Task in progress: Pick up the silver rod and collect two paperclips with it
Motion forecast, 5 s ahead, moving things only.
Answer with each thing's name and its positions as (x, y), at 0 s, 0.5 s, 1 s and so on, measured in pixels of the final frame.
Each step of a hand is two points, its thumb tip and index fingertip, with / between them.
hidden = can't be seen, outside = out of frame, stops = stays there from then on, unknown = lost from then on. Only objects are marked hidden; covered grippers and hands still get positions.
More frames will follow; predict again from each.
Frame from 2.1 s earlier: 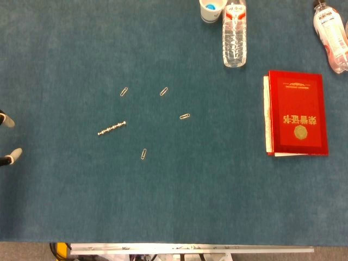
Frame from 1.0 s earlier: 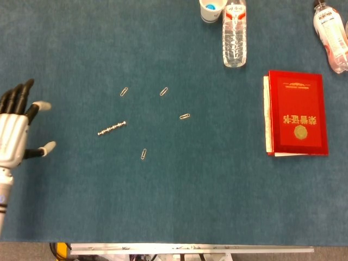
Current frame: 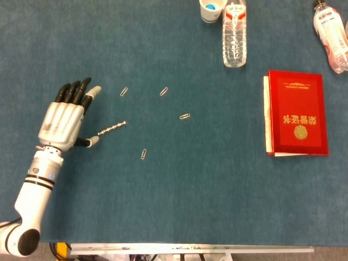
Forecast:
silver beaded rod: (112, 128) (112, 128) (112, 129) (113, 124) (114, 122) stops
left robot hand: (98, 138)/(100, 88) (102, 137)/(103, 87) (102, 136)/(102, 86) (102, 125)/(101, 75) (103, 130)/(104, 88) (103, 125)/(107, 98) (105, 127)/(109, 108) (105, 128)/(107, 115) (103, 128)/(104, 118) stops

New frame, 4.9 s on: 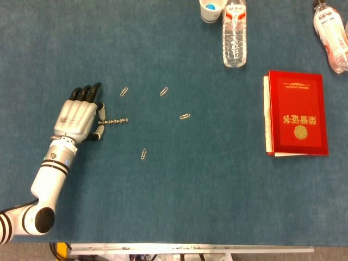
silver beaded rod: (113, 121) (113, 121) (113, 117) (113, 116) (110, 107) (108, 99) (111, 98) (126, 96) (143, 98) (142, 97) (126, 94)
metal paperclip: (124, 92) (124, 92) (124, 92) (124, 92) (124, 92) (124, 92) (124, 93) (140, 91) (156, 94) (156, 93) (139, 89)
metal paperclip: (164, 91) (164, 91) (164, 91) (164, 91) (164, 91) (164, 91) (164, 91) (164, 91) (163, 92) (158, 92) (140, 89)
left robot hand: (103, 126)/(103, 120) (102, 124)/(102, 120) (103, 123)/(101, 120) (103, 122)/(101, 118) (99, 112)/(97, 108) (98, 105)/(96, 101) (100, 103)/(99, 100) (116, 101)/(114, 98) (132, 102)/(131, 98) (132, 102)/(130, 98) (115, 100)/(114, 96)

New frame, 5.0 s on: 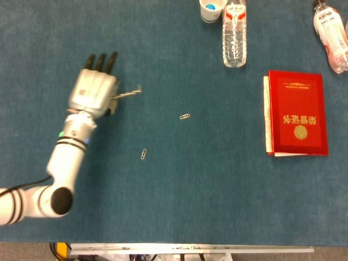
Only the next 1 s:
silver beaded rod: (126, 94) (92, 109) (90, 125)
metal paperclip: (139, 89) (106, 102) (104, 126)
metal paperclip: (140, 89) (106, 102) (104, 126)
left robot hand: (115, 100)/(114, 96) (83, 115)/(80, 111) (75, 124)/(76, 108)

